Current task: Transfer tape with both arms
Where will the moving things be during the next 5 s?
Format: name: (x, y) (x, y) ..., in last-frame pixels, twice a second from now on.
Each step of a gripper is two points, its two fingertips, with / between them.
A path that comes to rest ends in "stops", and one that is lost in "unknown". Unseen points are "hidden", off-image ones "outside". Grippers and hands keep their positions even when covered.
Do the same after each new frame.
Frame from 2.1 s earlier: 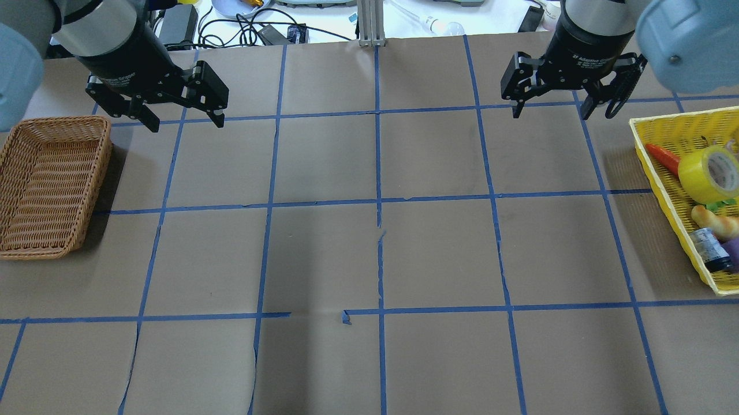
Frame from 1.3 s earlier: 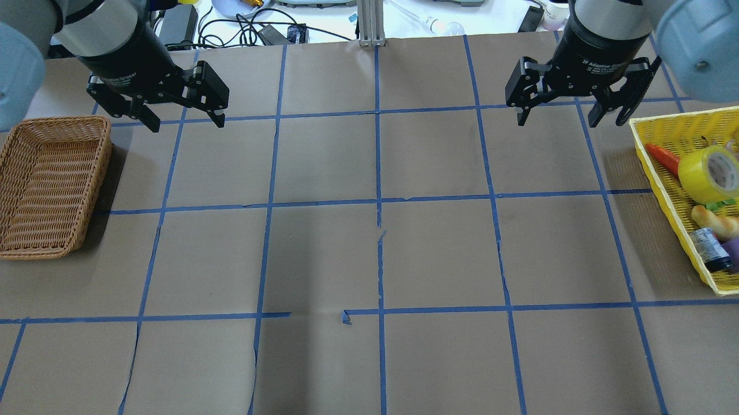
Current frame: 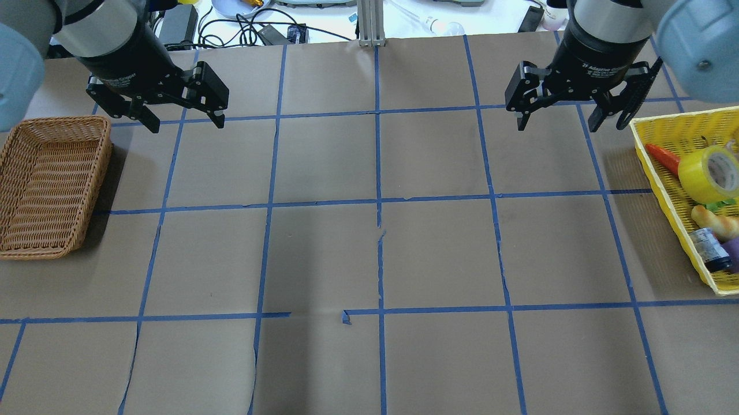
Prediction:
yellow tape roll: (709, 175) (709, 175) (709, 175) (709, 175) (709, 175) (709, 175) (709, 175) (709, 175) (709, 175) (715, 154) (641, 145)
robot's right gripper: (522, 126)/(587, 128) (523, 126)/(588, 127) (523, 126)/(588, 128) (556, 126)/(623, 124) (665, 113)/(732, 109) (687, 111)/outside (686, 138)/(734, 151) (680, 154)/(722, 168) (689, 157)/(710, 165) (703, 139)/(714, 143) (598, 109)/(609, 113)

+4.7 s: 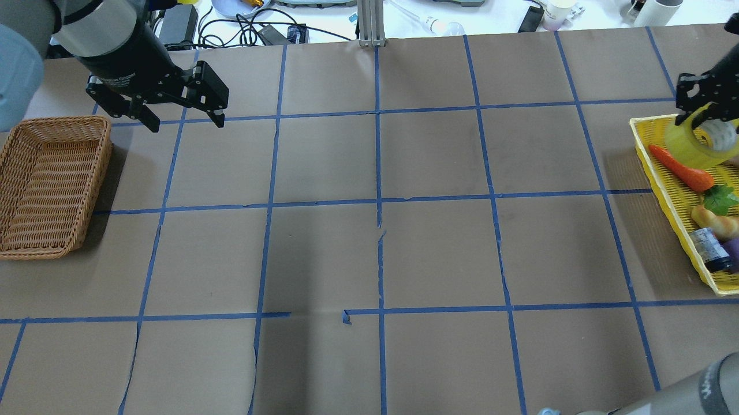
yellow tape roll: (701, 138) (587, 150) (473, 162) (395, 170) (378, 181) stops
robot's left gripper: (161, 128)/(220, 122) (161, 128)/(220, 122) (161, 128)/(220, 122) (161, 128)/(220, 122) (161, 128)/(220, 122) (160, 128)/(220, 122) (160, 127)/(220, 122) (164, 134)/(223, 129) (202, 140)/(257, 131) (285, 144)/(329, 134) (329, 162)/(368, 155)
robot's right gripper: (674, 120)/(686, 124) (528, 115)/(538, 120) (432, 140)/(440, 146) (374, 147)/(380, 154) (363, 160)/(369, 166) (360, 153)/(371, 165) (391, 107)/(425, 129) (491, 89)/(544, 102) (494, 131)/(553, 134) (505, 132)/(565, 127) (520, 126)/(581, 122)

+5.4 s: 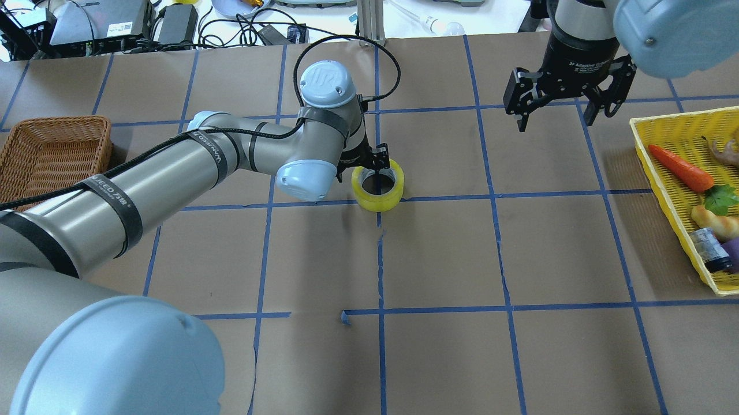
yellow tape roll: (378, 183) (375, 171) (337, 152) (222, 120) (136, 112) (97, 143) (57, 174) (42, 188) stops
robot's left gripper: (341, 177)/(377, 172) (353, 179)/(365, 177) (330, 148)/(339, 147) (212, 96)/(223, 95) (67, 116)/(78, 116) outside/(5, 154) (10, 178)/(18, 179) (8, 167)/(29, 169) (36, 103)/(80, 108) (134, 98)/(187, 96) (148, 113)/(208, 109)
robot's right gripper: (523, 128)/(584, 123) (521, 126)/(582, 121) (519, 125)/(581, 121) (515, 124)/(577, 121) (512, 125)/(573, 122) stops

